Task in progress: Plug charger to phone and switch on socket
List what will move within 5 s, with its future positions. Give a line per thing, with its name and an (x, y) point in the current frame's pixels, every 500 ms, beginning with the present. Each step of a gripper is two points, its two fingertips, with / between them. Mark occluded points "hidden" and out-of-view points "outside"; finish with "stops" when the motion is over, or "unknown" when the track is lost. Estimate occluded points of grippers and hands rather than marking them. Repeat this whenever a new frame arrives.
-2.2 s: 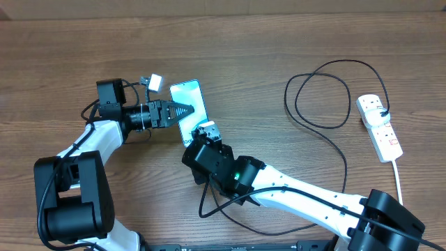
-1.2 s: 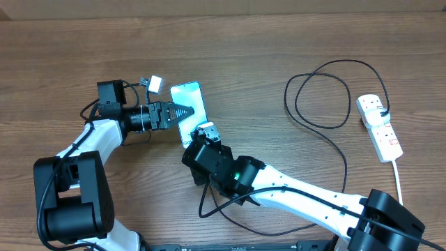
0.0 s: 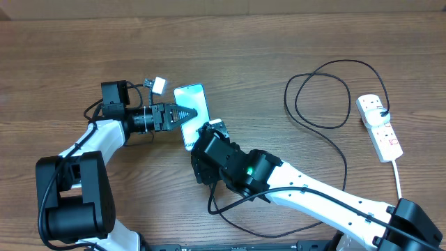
blue-screen smartphone: (193, 116) (193, 116) (193, 116) (193, 116) (194, 117) (199, 122) (220, 145) (199, 148) (203, 148) (207, 151) (206, 151)
black charger cable plug: hidden hidden hidden hidden hidden (209, 154) (222, 178) (200, 181) (204, 181) stops
robot's left gripper: (195, 113)/(195, 113) (195, 113)/(195, 113) (195, 113)/(195, 113) (195, 113)/(195, 113) (195, 113)/(195, 113) (206, 117)/(206, 117) (217, 143)/(218, 143) (199, 143)/(199, 143) (206, 147)/(206, 147) (207, 149)/(208, 148) (205, 148)/(210, 144)
robot's right gripper: (196, 163)/(219, 155) (194, 164)/(211, 159) (203, 164)/(203, 164) (203, 162)/(203, 162) (197, 168)/(218, 161) (224, 163)/(261, 158) (269, 163)/(311, 169) (263, 156)/(304, 162) (262, 154)/(303, 161) stops

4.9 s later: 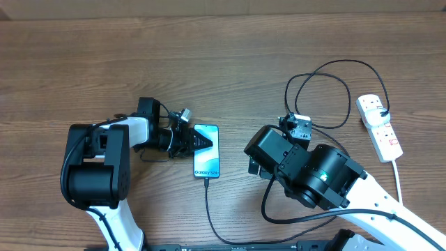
blue-screen smartphone: (206, 151) (205, 148) (204, 145) (203, 143) (204, 142) stops
black charger cable plug: (206, 183) (206, 180) (205, 177) (204, 174) (205, 173) (206, 169) stops
robot's left gripper: (206, 148)/(210, 145) (202, 147)/(208, 144) (198, 146)/(206, 142) (202, 141)/(213, 138) (202, 140)/(216, 138) (201, 136)/(222, 134) (196, 136)/(219, 132) (195, 136)/(218, 132) (193, 136)/(217, 132) (186, 136)/(212, 129) (163, 139)/(193, 132)
robot's right gripper: (259, 155)/(300, 162) (260, 156)/(301, 163) (260, 156)/(301, 163) (257, 153)/(297, 160) (255, 151)/(295, 158) (253, 152)/(292, 158) (251, 153)/(290, 159) (251, 152)/(290, 159) (250, 152)/(289, 158) (234, 150)/(270, 161) (252, 141)/(286, 158)

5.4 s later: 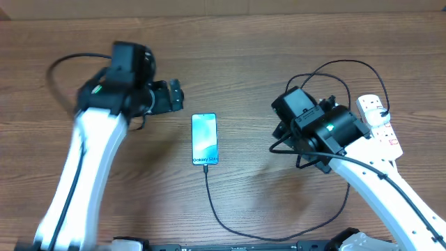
robot's left gripper: (143, 102)/(179, 95) (112, 127)/(155, 121) (106, 144)/(149, 134) (109, 145)/(151, 135) (111, 144)/(153, 134) (113, 143)/(154, 133) (116, 141)/(157, 131) (110, 137)/(151, 131) (117, 126)/(156, 126) (125, 116)/(166, 115) (108, 126)/(153, 125)
robot's right gripper: (289, 132)/(322, 155) (296, 119)/(327, 143) (299, 119)/(331, 144) (311, 129)/(328, 142) (364, 145)/(364, 145) (400, 142)/(400, 142) (405, 120)/(405, 120) (400, 123)/(400, 123) (400, 123)/(400, 123) (398, 122)/(398, 122) (390, 119)/(390, 119)

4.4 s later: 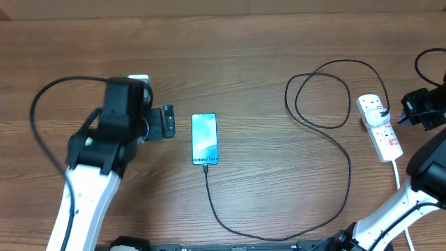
robot's left gripper: (129, 116)/(169, 115) (110, 124)/(155, 123) (105, 129)/(151, 128) (105, 129)/(151, 128) (105, 129)/(151, 128) (105, 129)/(151, 128) (105, 129)/(151, 128) (105, 129)/(151, 128) (106, 130)/(151, 128) (105, 135)/(150, 131) (104, 135)/(148, 130)
robot's right gripper: (400, 123)/(400, 123) (389, 118)/(389, 118) (392, 123)/(392, 123) (390, 125)/(390, 125) (389, 125)/(389, 125) (386, 127)/(386, 127) (384, 135)/(384, 135) (414, 125)/(414, 125) (415, 134)/(415, 134) (407, 162)/(407, 162) (394, 178)/(394, 178)

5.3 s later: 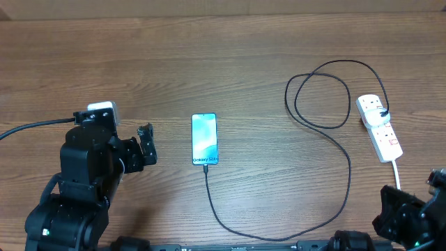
robot's left gripper: (104, 135)/(148, 129) (104, 139)/(148, 133) (104, 139)/(148, 133) (103, 142)/(147, 136) (91, 160)/(138, 154) stops
robot's right gripper: (386, 191)/(386, 191) (380, 190)/(393, 196) (365, 184)/(408, 202) (365, 184)/(409, 202) (368, 184)/(412, 203) (368, 184)/(412, 203) (368, 184)/(412, 203) (371, 190)/(415, 208) (369, 173)/(411, 179) (328, 150)/(365, 134) (321, 145)/(356, 130)

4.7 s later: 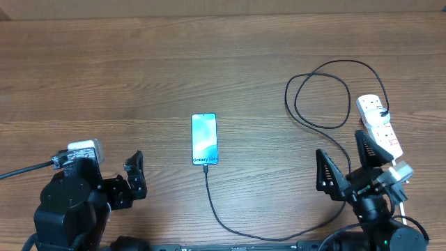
robot's left gripper: (92, 161)/(138, 155) (92, 161)/(138, 155) (92, 161)/(138, 155) (92, 161)/(138, 155) (92, 161)/(138, 155) (92, 161)/(138, 155) (94, 163)/(141, 157) (127, 152)/(165, 150) (140, 153)/(173, 154) (130, 146)/(166, 147) (130, 147)/(166, 148)
robot's right gripper: (322, 150)/(357, 132) (320, 144)/(354, 130) (320, 140)/(355, 131) (314, 143)/(349, 138) stops

